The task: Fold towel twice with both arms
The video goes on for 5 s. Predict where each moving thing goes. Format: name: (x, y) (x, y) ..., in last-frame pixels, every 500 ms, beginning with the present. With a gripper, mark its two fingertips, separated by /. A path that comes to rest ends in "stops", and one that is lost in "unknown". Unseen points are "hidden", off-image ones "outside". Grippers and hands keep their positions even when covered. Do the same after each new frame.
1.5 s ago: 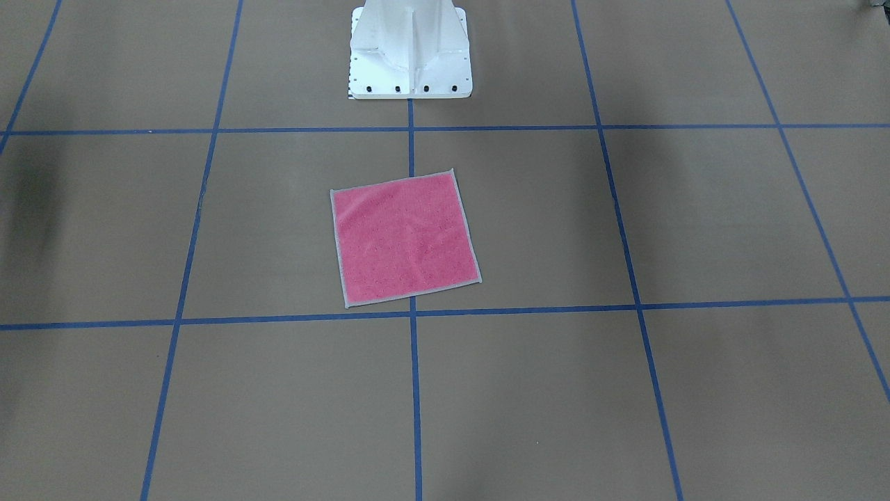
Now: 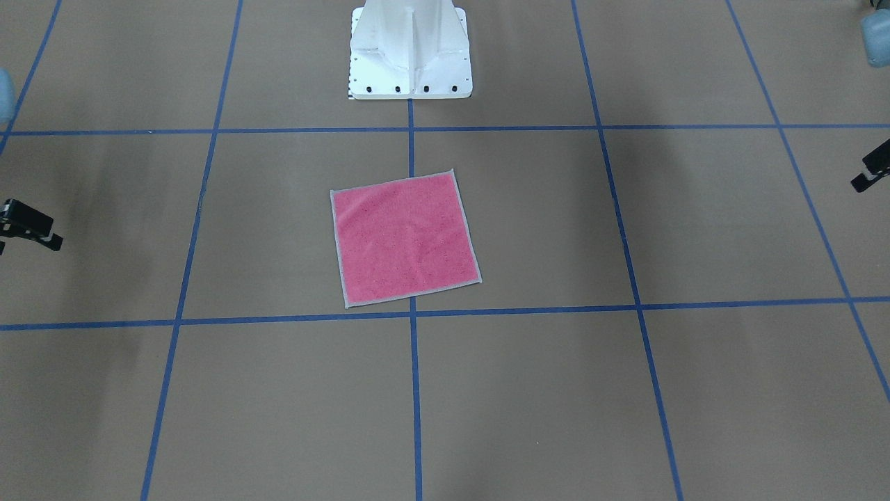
robot's left gripper: outside/(856, 187) (785, 209)/(746, 216) (660, 208)/(622, 220) (553, 174)/(516, 188) (498, 150)/(460, 166) (476, 138)/(437, 151) (469, 135)/(430, 149) stops
robot's right gripper: (58, 244)/(6, 249) (184, 226)/(135, 227) (296, 205)/(250, 204) (342, 190)/(299, 187) (351, 186)/(315, 180) (356, 191)/(322, 183) (361, 194)/(329, 186) (356, 198)/(327, 189) stops

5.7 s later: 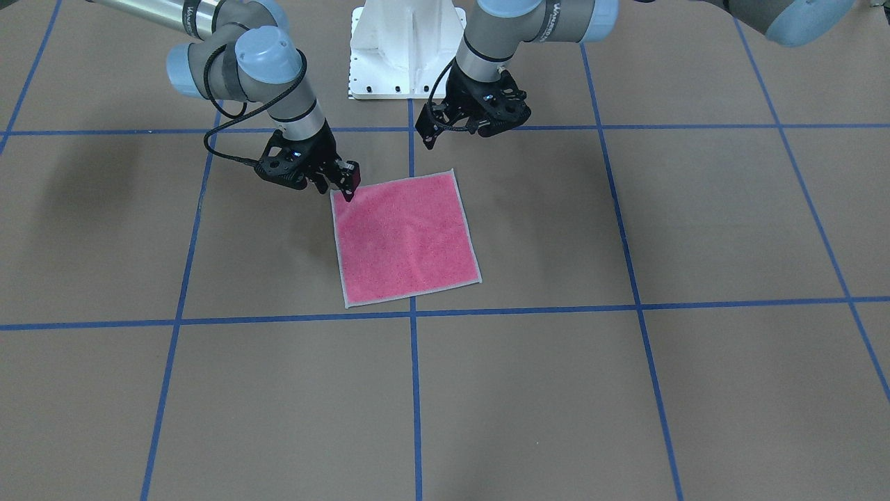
robot's left gripper: (467, 133)/(428, 146) (466, 132)/(427, 146) (466, 132)/(427, 146) (467, 132)/(428, 147) (466, 139)/(430, 155) (467, 147)/(433, 162) (463, 158)/(431, 172) (461, 166)/(435, 178) (457, 171)/(440, 178) stops
robot's right gripper: (350, 197)/(326, 190) (349, 196)/(329, 190) (339, 194)/(335, 193) (339, 190)/(338, 190) (338, 185)/(337, 185) (339, 177)/(339, 177) stops

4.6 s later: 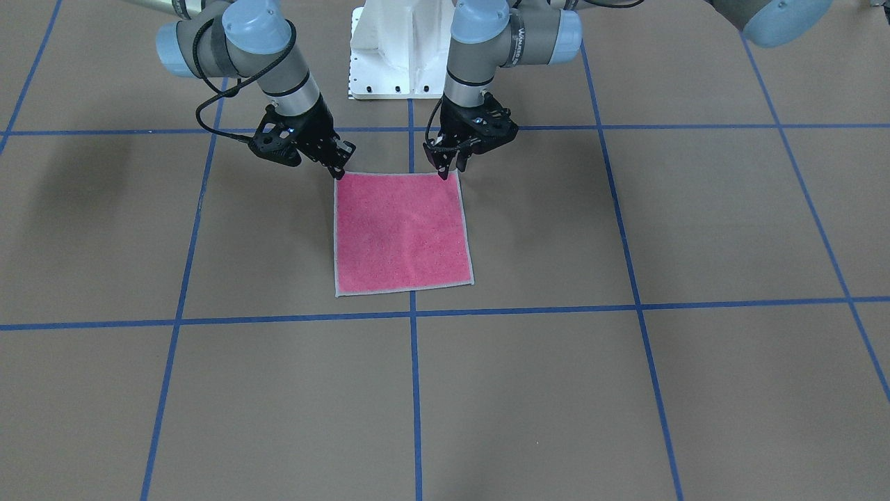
pink and grey towel: (402, 232) (402, 232) (402, 232) (402, 234) (402, 238) (402, 242) (402, 247) (404, 255) stops
robot's left gripper: (458, 171)/(442, 178) (459, 170)/(443, 178) (454, 171)/(445, 175) (447, 171)/(447, 171) (442, 164)/(442, 164) (452, 186)/(452, 186) (454, 227)/(454, 227) (465, 249)/(465, 249) (466, 256)/(466, 256) (466, 261)/(466, 261) (475, 270)/(470, 274)
robot's right gripper: (340, 175)/(340, 175) (340, 175)/(340, 175) (340, 175)/(340, 175) (340, 175)/(340, 175) (342, 174)/(341, 174) (336, 193)/(336, 193) (340, 220)/(340, 220) (339, 239)/(339, 239) (345, 248)/(345, 248) (343, 251)/(343, 251) (356, 262)/(337, 252)

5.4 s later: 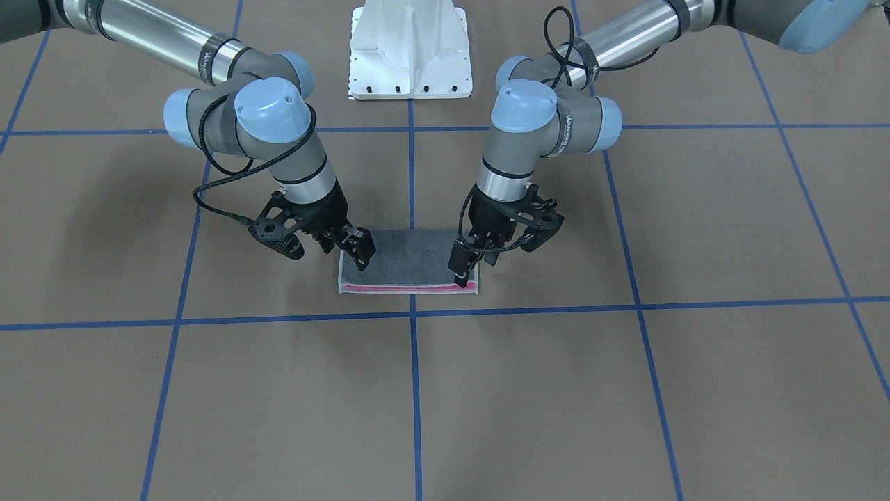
pink and grey towel: (409, 260) (409, 260) (409, 260) (409, 260) (409, 260) (410, 260) (410, 258) (408, 226) (407, 193) (406, 181) (406, 181)
robot's left gripper: (486, 267)/(461, 284) (488, 262)/(457, 283) (490, 264)/(459, 285) (490, 263)/(459, 285) (490, 263)/(459, 285) (490, 263)/(459, 285) (489, 263)/(458, 284) (480, 246)/(448, 266) (480, 232)/(448, 252) (483, 217)/(451, 236) (465, 195)/(439, 208)
robot's right gripper: (363, 265)/(332, 250) (365, 240)/(340, 223) (363, 227)/(348, 212) (357, 231)/(346, 217) (354, 235)/(345, 224) (350, 231)/(348, 229) (355, 222)/(354, 222) (376, 166)/(376, 166) (400, 118)/(394, 113) (394, 153)/(371, 133) (363, 208)/(335, 184)

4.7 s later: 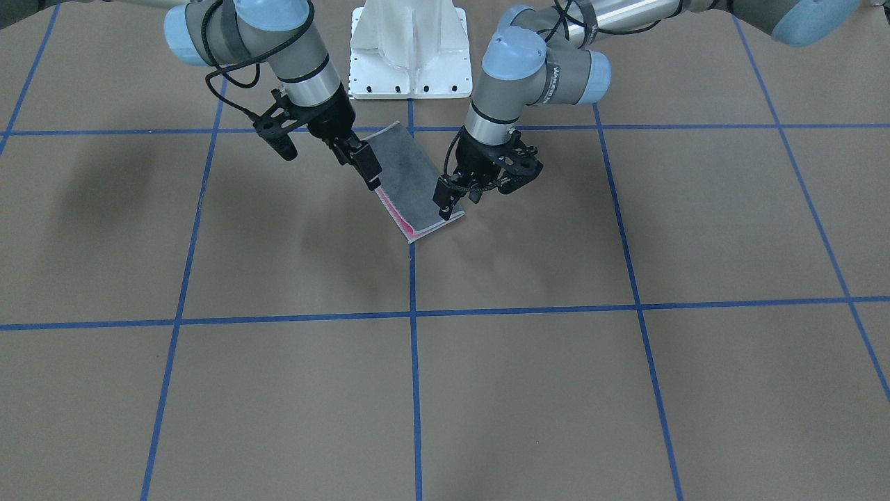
pink and grey towel: (406, 181) (406, 181) (406, 181) (410, 193) (415, 208) (421, 222) stops
robot's left gripper: (474, 203)/(444, 219) (459, 197)/(441, 206) (457, 200)/(446, 206) (452, 203)/(450, 204) (450, 213)/(449, 213) (435, 250)/(433, 250) (456, 228)/(421, 242) (456, 182)/(424, 198) (455, 173)/(425, 190) (456, 169)/(432, 184) (446, 168)/(434, 176)
robot's right gripper: (377, 183)/(350, 160) (362, 214)/(333, 190) (361, 216)/(333, 192) (360, 217)/(332, 193) (358, 219)/(330, 195) (353, 224)/(324, 199) (349, 228)/(320, 203) (331, 245)/(304, 218) (322, 253)/(297, 225) stops

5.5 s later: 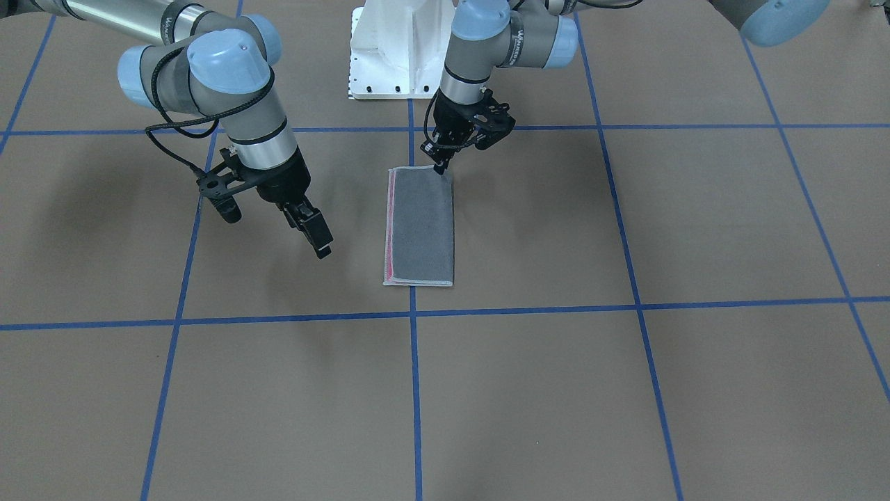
pink and grey towel: (420, 225) (420, 231) (419, 242) (418, 260) (421, 272) (424, 283) stops
robot's left gripper: (437, 169)/(436, 170) (432, 191)/(431, 191) (418, 232)/(418, 232) (418, 271)/(417, 271) (423, 284)/(423, 285) (446, 309)/(439, 315) (471, 313)/(445, 341) (475, 316)/(448, 345) (448, 295)/(419, 322) (448, 288)/(419, 313) (469, 300)/(439, 325)
robot's right gripper: (323, 254)/(297, 226) (308, 264)/(283, 234) (287, 272)/(263, 242) (283, 274)/(259, 243) (285, 274)/(261, 243) (289, 273)/(265, 242) (301, 268)/(276, 239) (341, 257)/(314, 229) (321, 271)/(294, 242) (309, 276)/(281, 246) (305, 277)/(278, 247)

